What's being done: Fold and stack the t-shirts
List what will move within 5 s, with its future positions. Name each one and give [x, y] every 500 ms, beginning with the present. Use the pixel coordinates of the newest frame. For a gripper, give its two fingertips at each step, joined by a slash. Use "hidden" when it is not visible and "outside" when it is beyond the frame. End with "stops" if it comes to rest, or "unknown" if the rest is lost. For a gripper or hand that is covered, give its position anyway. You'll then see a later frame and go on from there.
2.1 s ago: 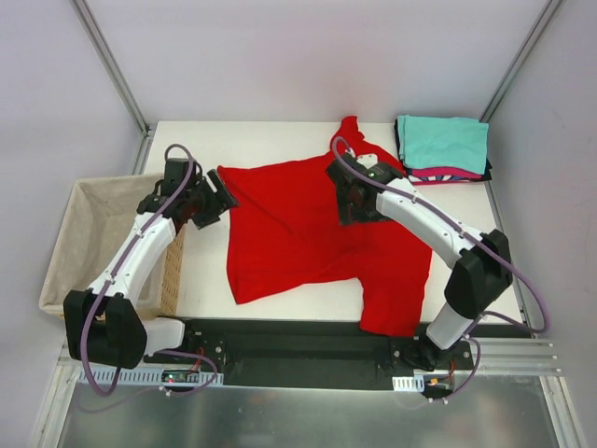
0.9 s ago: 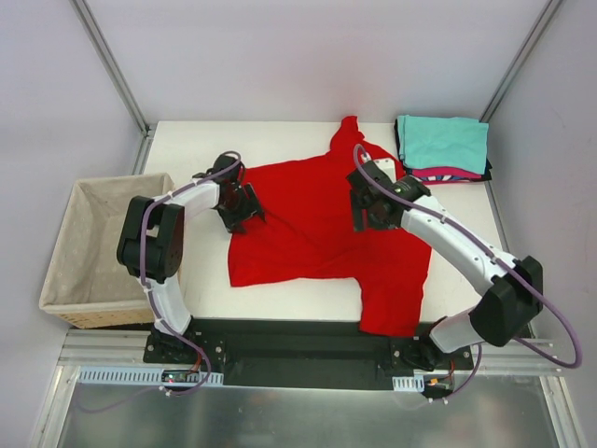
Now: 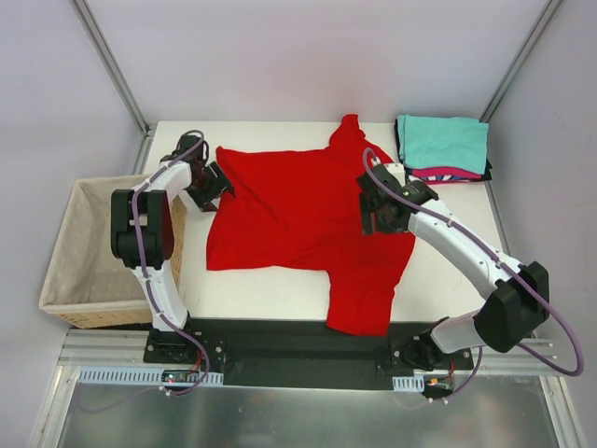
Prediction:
red t-shirt: [317, 219] [317, 219] [317, 219] [317, 219] [317, 216] [317, 212] [318, 207] stops
robot's left gripper: [219, 208]/[235, 195] [225, 218]/[244, 207] [227, 221]/[245, 211] [229, 215]/[246, 205] [230, 209]/[247, 199] [228, 200]/[244, 190] [217, 188]/[244, 173] [214, 230]/[241, 221] [199, 256]/[226, 242] [208, 251]/[226, 238] [212, 247]/[226, 237]
robot's right gripper: [376, 229]/[411, 226] [369, 232]/[398, 224] [383, 223]/[412, 217] [383, 217]/[411, 211] [384, 210]/[411, 204] [381, 199]/[408, 194] [387, 197]/[419, 196] [390, 229]/[426, 230] [397, 249]/[433, 251] stops

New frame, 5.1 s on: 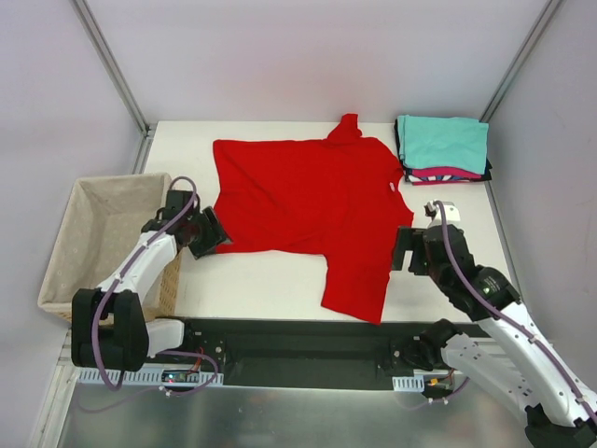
robot's left gripper: [217, 250]/[232, 241] [215, 240]/[233, 233] [214, 259]/[232, 252] [216, 252]/[234, 245] [215, 251]/[234, 245] [215, 251]/[234, 245] [213, 255]/[237, 247] [219, 270]/[238, 261] [212, 269]/[230, 260] [212, 268]/[228, 259] [214, 259]/[230, 250]
robot's right gripper: [393, 251]/[428, 253] [393, 251]/[428, 252] [383, 242]/[418, 242] [368, 238]/[399, 236] [377, 234]/[406, 233] [386, 237]/[415, 235] [392, 240]/[422, 238] [400, 222]/[437, 226] [406, 231]/[444, 235] stops

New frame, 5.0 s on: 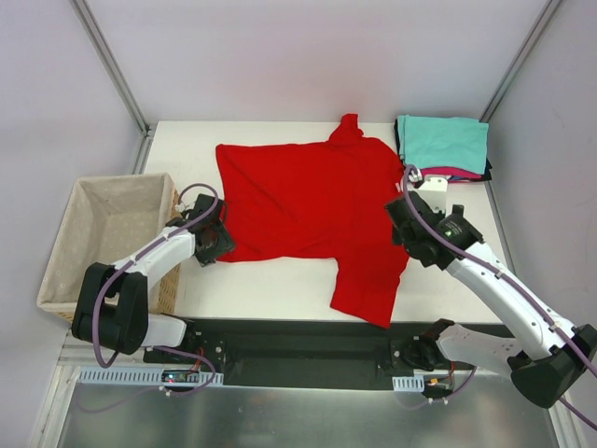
robot's left gripper: [214, 259]/[230, 250] [211, 263]/[226, 254] [212, 260]/[218, 256] [215, 256]/[222, 251] [224, 249]/[225, 248] stops
robot's right gripper: [409, 232]/[448, 236] [409, 234]/[447, 238] [407, 240]/[445, 244] [407, 245]/[445, 248] [408, 247]/[446, 251] [383, 284]/[416, 286] [372, 299]/[400, 304] [372, 313]/[399, 320] [373, 315]/[391, 320] [368, 316]/[386, 320] [366, 320]/[382, 324]

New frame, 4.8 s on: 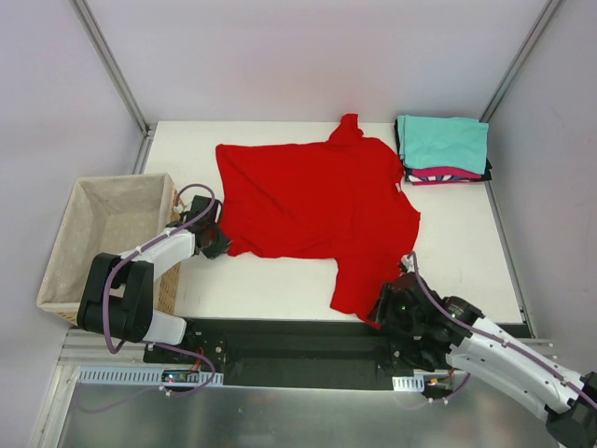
red t-shirt: [323, 211] [323, 211] [323, 211] [321, 206] [320, 202] [318, 197] [318, 192] [317, 186] stops
robot's left gripper: [226, 250]/[227, 249] [226, 250]/[227, 249] [226, 250]/[227, 249] [228, 252]/[228, 252] [215, 225]/[216, 225] [209, 225]/[209, 225] [206, 223]/[207, 223] [201, 222]/[202, 221] [200, 222]/[201, 221] [201, 217]/[202, 216] [203, 205]/[204, 205]
robot's right gripper: [369, 318]/[383, 322] [367, 323]/[382, 326] [377, 324]/[377, 324] [377, 300]/[377, 300] [380, 266]/[380, 266] [401, 235]/[401, 235] [413, 216]/[413, 216] [427, 213]/[427, 213] [434, 215]/[434, 215] [423, 214]/[423, 214] [410, 193]/[410, 193]

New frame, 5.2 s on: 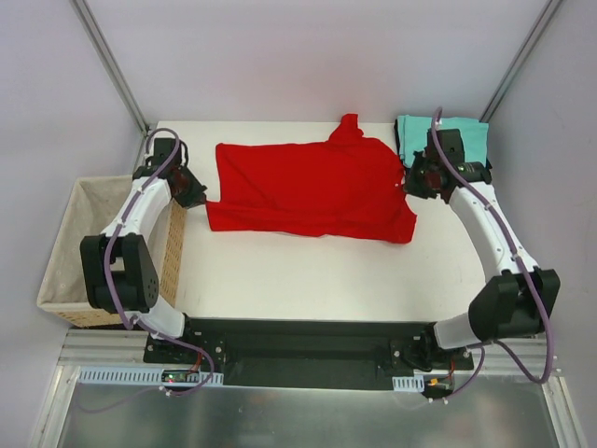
cloth-lined wicker basket: [111, 248] [117, 247] [127, 246] [131, 242] stops
robot's left gripper: [204, 200]/[205, 199] [206, 195]/[207, 195] [209, 191]/[209, 190] [210, 197]/[227, 188] [216, 200]/[238, 190] [233, 219]/[255, 210] [235, 212]/[256, 203] [229, 218]/[249, 208] [223, 220]/[242, 210] stops
robot's right gripper: [405, 190]/[405, 190] [386, 173]/[386, 173] [378, 168]/[378, 168] [371, 165]/[387, 170] [371, 170]/[397, 177] [367, 213]/[395, 216] [373, 218]/[402, 220] [374, 217]/[403, 220] [375, 216]/[403, 219] [377, 223]/[406, 224] [392, 224]/[421, 222]

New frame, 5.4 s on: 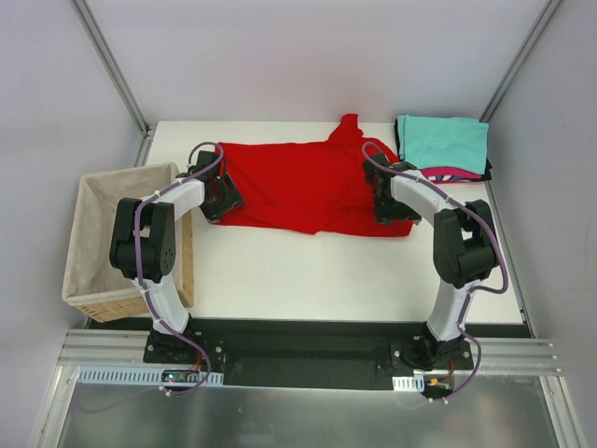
robot's right gripper: [393, 224]/[417, 222] [387, 227]/[401, 227] [394, 224]/[410, 226] [390, 224]/[406, 227] [390, 224]/[405, 226] [390, 225]/[402, 228] [396, 228]/[396, 228] [407, 224]/[407, 224] [412, 205]/[412, 205] [411, 212]/[411, 212] [410, 204]/[410, 204]

